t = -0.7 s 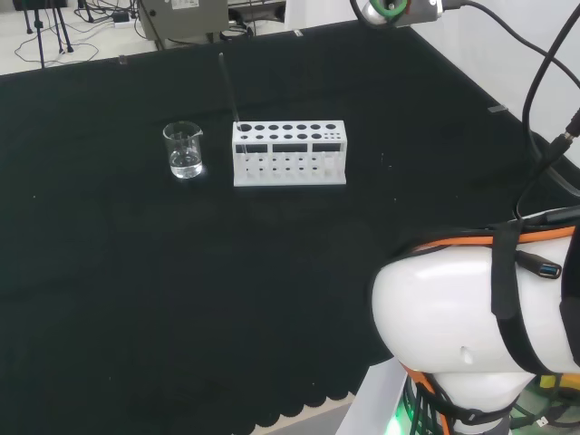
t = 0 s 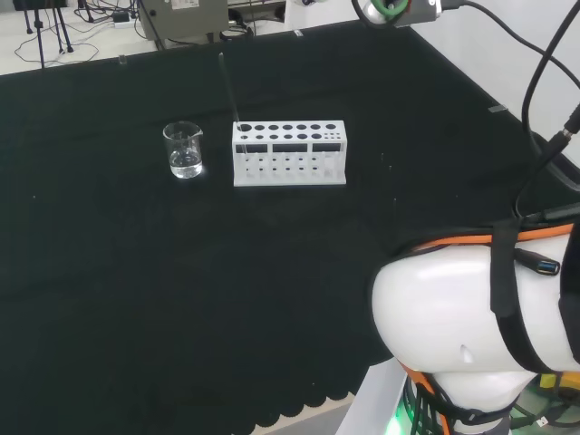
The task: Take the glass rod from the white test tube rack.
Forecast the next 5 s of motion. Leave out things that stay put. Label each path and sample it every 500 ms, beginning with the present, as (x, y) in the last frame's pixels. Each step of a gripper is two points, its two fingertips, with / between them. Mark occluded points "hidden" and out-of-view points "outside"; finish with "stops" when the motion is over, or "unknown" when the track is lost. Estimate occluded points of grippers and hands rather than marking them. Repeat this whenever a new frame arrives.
robot gripper: (297, 2)/(309, 4) outside outside outside outside outside outside (179, 33)/(190, 37) (189, 46)/(201, 50) (198, 58)/(210, 62) (205, 67)/(216, 71)

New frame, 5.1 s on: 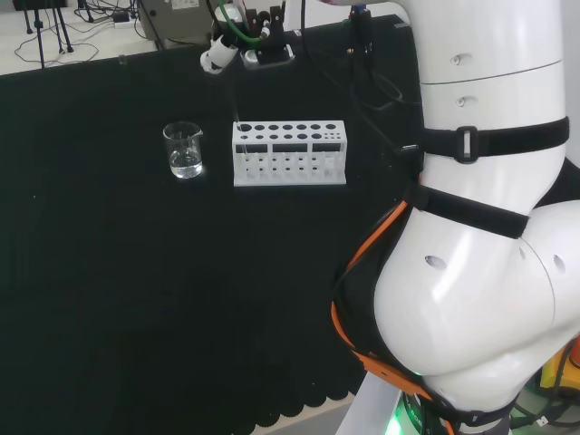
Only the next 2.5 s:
thin glass rod: (236, 112) (236, 112) (236, 112) (236, 112) (237, 112) (237, 101)
robot gripper: (206, 69)/(217, 73) (210, 73)/(222, 75) (217, 77)/(227, 77) (221, 78)/(229, 78) (223, 77)/(230, 77) (223, 66)/(230, 66)

